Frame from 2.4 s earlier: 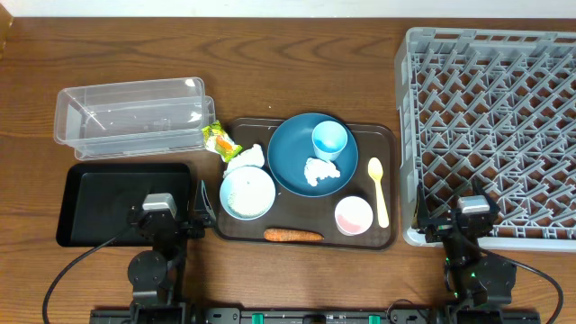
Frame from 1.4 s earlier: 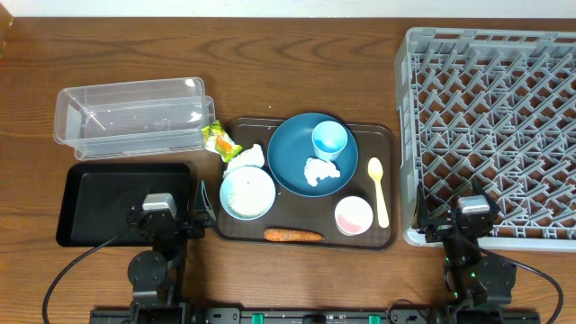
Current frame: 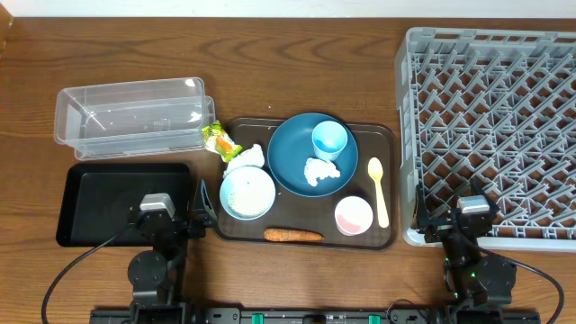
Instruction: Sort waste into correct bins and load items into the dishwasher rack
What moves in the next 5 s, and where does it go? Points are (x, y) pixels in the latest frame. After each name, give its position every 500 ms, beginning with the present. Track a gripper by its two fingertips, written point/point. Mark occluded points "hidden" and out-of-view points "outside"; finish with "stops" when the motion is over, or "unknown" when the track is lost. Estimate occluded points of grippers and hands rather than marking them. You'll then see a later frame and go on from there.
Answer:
pink cup: (354, 215) (354, 215) (354, 215) (354, 215) (354, 215) (354, 215) (354, 216) (354, 222) (350, 226) (343, 221) (297, 156)
robot's left gripper: (155, 186)/(201, 182) (167, 199)/(210, 194) (171, 208)/(216, 199) (181, 195)/(224, 187) (252, 181)/(293, 192) (309, 201)/(343, 222) (328, 211)/(354, 227) (334, 214)/(345, 221) (335, 219)/(340, 221) (331, 214)/(332, 214) (283, 154)/(284, 154)
robot's right gripper: (419, 187)/(468, 182) (423, 190)/(473, 185) (425, 191)/(475, 188) (426, 187)/(477, 186) (448, 189)/(501, 199) (448, 188)/(501, 199) (447, 189)/(499, 199) (447, 189)/(499, 199) (447, 189)/(499, 199) (446, 188)/(498, 198) (387, 183)/(423, 165)

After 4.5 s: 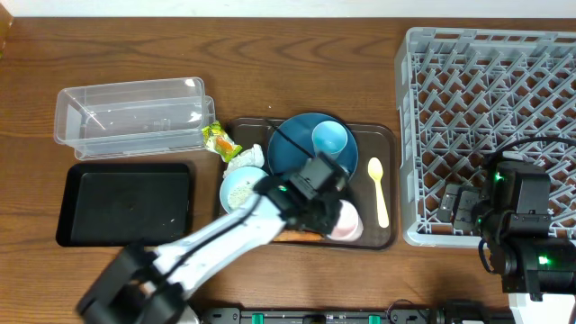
pink cup: (343, 221) (297, 156) (316, 156) (323, 162) (338, 167) (347, 163) (353, 160) (352, 160) (352, 159) (352, 143) (391, 136)
robot's left gripper: (331, 214)/(332, 214) (283, 154)/(284, 154) (306, 158)/(306, 158) (316, 168)/(317, 167) (331, 168)/(331, 167) (339, 161)/(340, 161) (341, 161)/(341, 160) (341, 160)/(341, 160) (337, 161)/(344, 159) (282, 175)/(307, 169) (209, 182)/(243, 175)
robot's right gripper: (446, 188)/(498, 198) (387, 183)/(423, 165) (368, 200)/(369, 160) (362, 196)/(357, 151) (359, 193)/(354, 148) (354, 191)/(348, 147) (351, 181)/(348, 147) (351, 179)/(348, 145) (351, 176)/(348, 148) (348, 156)/(357, 139) (391, 142)/(413, 137)

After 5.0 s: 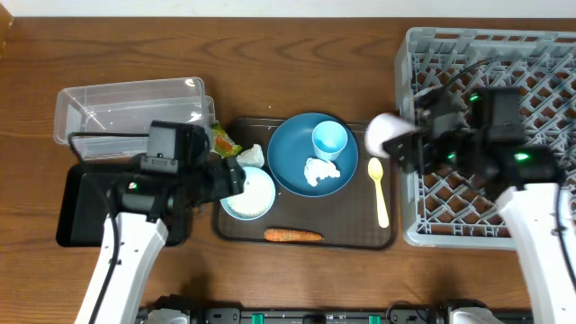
pink cup: (391, 136) hidden hidden hidden hidden hidden hidden (574, 192) (574, 193) hidden hidden
robot's left gripper: (209, 182)/(243, 175) (200, 184)/(235, 176) (199, 184)/(235, 177) (199, 185)/(235, 178) (199, 185)/(235, 178) (199, 185)/(235, 178) (199, 186)/(235, 178) (199, 186)/(235, 178) (199, 183)/(235, 176) (220, 154)/(255, 150) (278, 120)/(312, 124)
robot's right gripper: (391, 142)/(413, 137) (514, 130)/(545, 141) outside outside outside outside outside outside (547, 126)/outside (457, 120)/(495, 139) (449, 122)/(488, 139)

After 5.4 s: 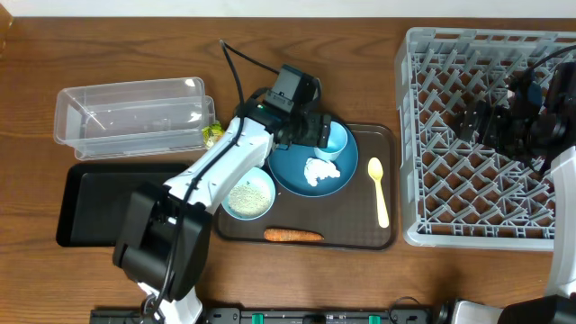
light blue cup: (329, 140) (328, 142) (324, 145) (309, 135) (298, 114) (320, 117) (337, 126) (337, 122) stops
robot's left gripper: (298, 126)/(329, 131) (303, 135)/(319, 138) (306, 143)/(310, 144) (299, 145)/(300, 145) (272, 108)/(272, 108) (308, 121)/(308, 120) (320, 127)/(320, 127) stops
robot's right gripper: (450, 123)/(490, 139) (450, 123)/(490, 139) (450, 123)/(490, 139) (451, 123)/(491, 139) (437, 115)/(473, 119) (375, 142)/(388, 111) (349, 153)/(354, 117) (343, 149)/(347, 115) (339, 146)/(342, 114) (336, 144)/(339, 111) (336, 141)/(338, 113)

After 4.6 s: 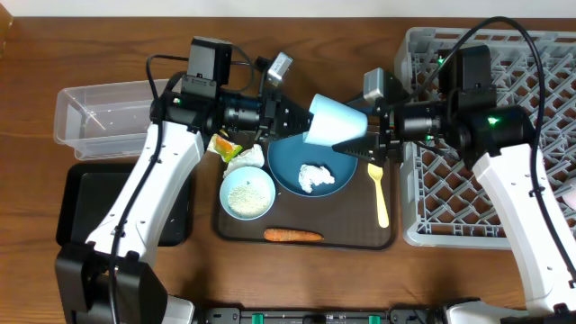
light blue cup: (335, 121) (334, 121) (351, 119) (443, 109) (526, 138) (545, 171) (542, 185) (539, 190) stops
robot's left gripper: (320, 124)/(320, 124) (319, 123)/(320, 123) (292, 136)/(312, 130) (234, 156)/(264, 152) (223, 152)/(255, 149) (223, 152)/(255, 149) (223, 152)/(255, 149) (223, 152)/(255, 149) (223, 152)/(255, 149) (248, 144)/(280, 148) (292, 158)/(318, 171)
robot's right gripper: (335, 144)/(338, 111) (336, 141)/(338, 114) (341, 134)/(352, 114) (428, 122)/(453, 121) (523, 141)/(548, 156) (538, 171)/(562, 189) (533, 177)/(563, 201) (525, 168)/(561, 199) (490, 126)/(523, 149) (427, 129)/(472, 133) (431, 130)/(477, 135)

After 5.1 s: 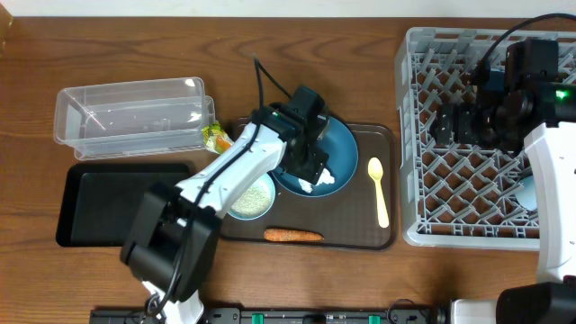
crumpled white tissue: (315, 177) (315, 178) (311, 180) hidden hidden (167, 115) (161, 113) (155, 111) stops
robot's left gripper: (293, 161)/(319, 174) (304, 169)/(323, 179) (307, 177)/(309, 179) (239, 113)/(240, 113) (147, 96)/(153, 95) (142, 108)/(164, 101) (198, 120)/(226, 118) (197, 112)/(228, 110) (199, 130)/(228, 125) (197, 136)/(225, 128) (200, 139)/(225, 131)

